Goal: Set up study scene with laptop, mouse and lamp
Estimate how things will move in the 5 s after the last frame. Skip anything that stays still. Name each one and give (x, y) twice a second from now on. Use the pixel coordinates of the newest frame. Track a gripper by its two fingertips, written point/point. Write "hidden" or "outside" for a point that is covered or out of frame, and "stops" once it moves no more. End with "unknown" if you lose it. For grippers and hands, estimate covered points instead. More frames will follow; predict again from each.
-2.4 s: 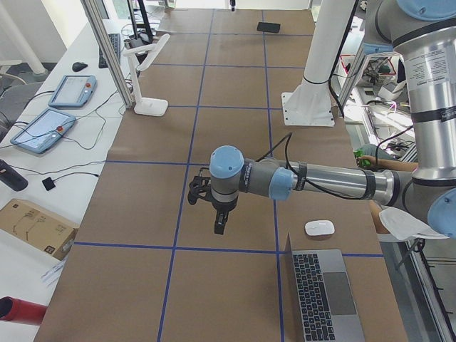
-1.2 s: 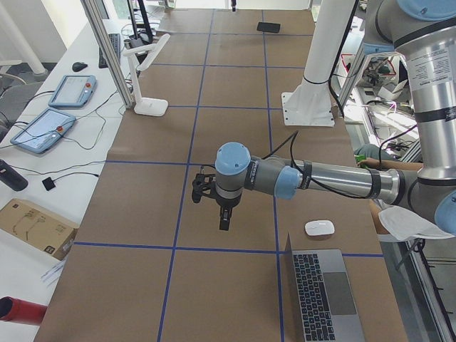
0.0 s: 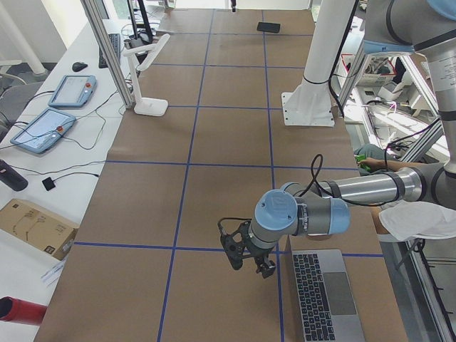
grey open laptop: (323, 295) (323, 295) (323, 295) (323, 295) (323, 295) (323, 295) (318, 293) (298, 283) (248, 255) (216, 211) (212, 146)
robot's left gripper: (257, 269)/(244, 243) (277, 280)/(254, 258) (293, 283)/(266, 268) (301, 283)/(273, 273) (304, 283)/(278, 276) (307, 285)/(284, 280) (302, 282)/(293, 281) (283, 265)/(282, 265) (238, 231)/(236, 231) (194, 165)/(192, 164) (197, 100)/(196, 99)

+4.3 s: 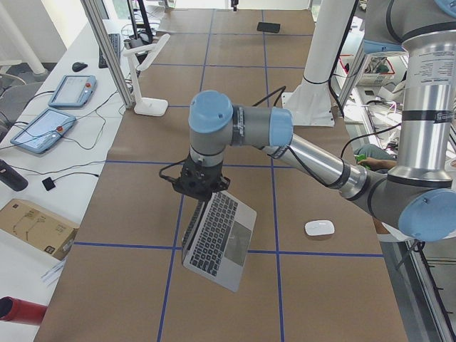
grey open laptop: (218, 238) (214, 173) (212, 127) (215, 114) (217, 101) (214, 99) (209, 101) (205, 103) (203, 103) stops
robot's left gripper: (205, 194)/(204, 193) (192, 122)/(190, 122) (205, 78)/(204, 78) (211, 66)/(210, 66) (208, 63)/(207, 63) (199, 71)/(198, 70) (193, 75)/(192, 75) (188, 77)/(187, 76) (187, 77)/(186, 77) (193, 76)/(182, 74) (207, 82)/(194, 78)

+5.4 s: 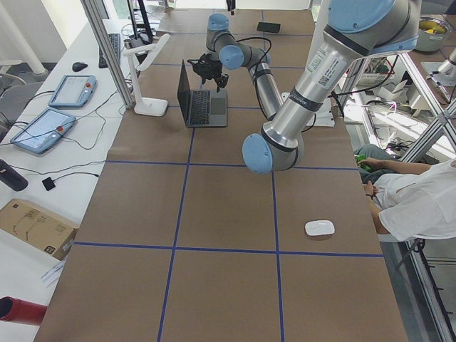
robot's left gripper: (218, 92)/(205, 85) (226, 102)/(215, 88) (231, 103)/(224, 88) (232, 108)/(228, 92) (231, 109)/(228, 92) (230, 107)/(227, 90) (230, 105)/(227, 88) (230, 103)/(227, 86) stops
robot's right gripper: (233, 16)/(230, 12) (242, 17)/(237, 14) (250, 18)/(244, 15) (257, 16)/(250, 14) (261, 16)/(254, 17) (259, 20)/(253, 22) (263, 21)/(257, 25) (263, 22)/(256, 26) (264, 21)/(257, 25) stops

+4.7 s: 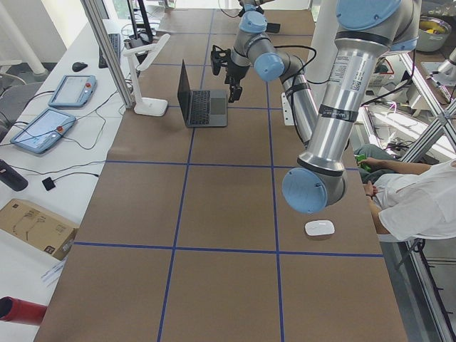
black mouse pad: (269, 27) (269, 27) (269, 27) (269, 27) (269, 27) (268, 27) (268, 27) hidden hidden hidden (228, 39)
robot's right gripper: (265, 21)/(259, 25) (267, 21)/(261, 25) (268, 21)/(262, 25) (267, 22)/(263, 25) (266, 23)/(262, 27) (265, 25)/(264, 26) (263, 25)/(263, 25) (254, 20)/(254, 20) (242, 16)/(242, 16) (233, 24)/(233, 24) (226, 39)/(226, 39)

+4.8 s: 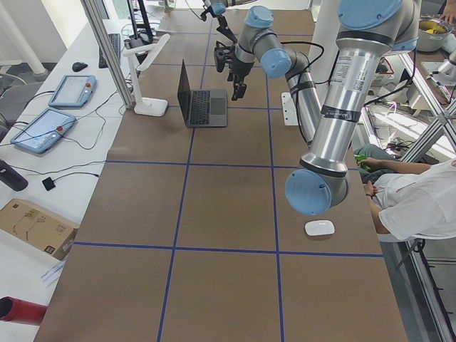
black mouse pad: (229, 35) (225, 46) (221, 56) (219, 63) (217, 69) stops
robot's left gripper: (233, 100)/(230, 82) (233, 101)/(229, 83) (233, 102)/(229, 84) (233, 102)/(229, 84) (233, 101)/(229, 84) (233, 101)/(229, 84) (233, 102)/(229, 85) (234, 111)/(231, 94) (237, 128)/(237, 112) (235, 144)/(237, 129) (233, 161)/(237, 146)
robot's right gripper: (229, 34)/(229, 34) (222, 48)/(222, 48) (215, 57)/(215, 57) (210, 64)/(210, 64) (207, 66)/(206, 67) (203, 68)/(203, 69) (198, 65)/(198, 66) (199, 59)/(201, 59) (205, 52)/(206, 50) (206, 41)/(207, 37) (207, 32)/(206, 26)

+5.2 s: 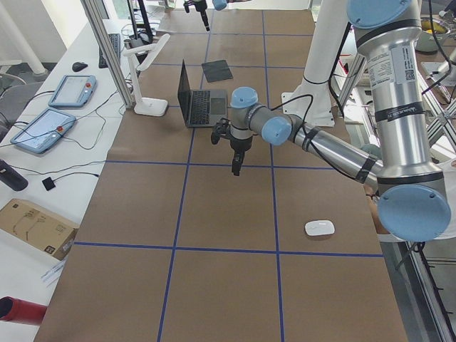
robot's left gripper: (236, 175)/(242, 158) (255, 204)/(257, 184) (277, 231)/(274, 208) (288, 233)/(282, 210) (291, 231)/(284, 210) (293, 230)/(287, 210) (298, 234)/(293, 214) (302, 237)/(297, 217) (306, 236)/(300, 216) (313, 235)/(307, 216) (319, 234)/(312, 215)

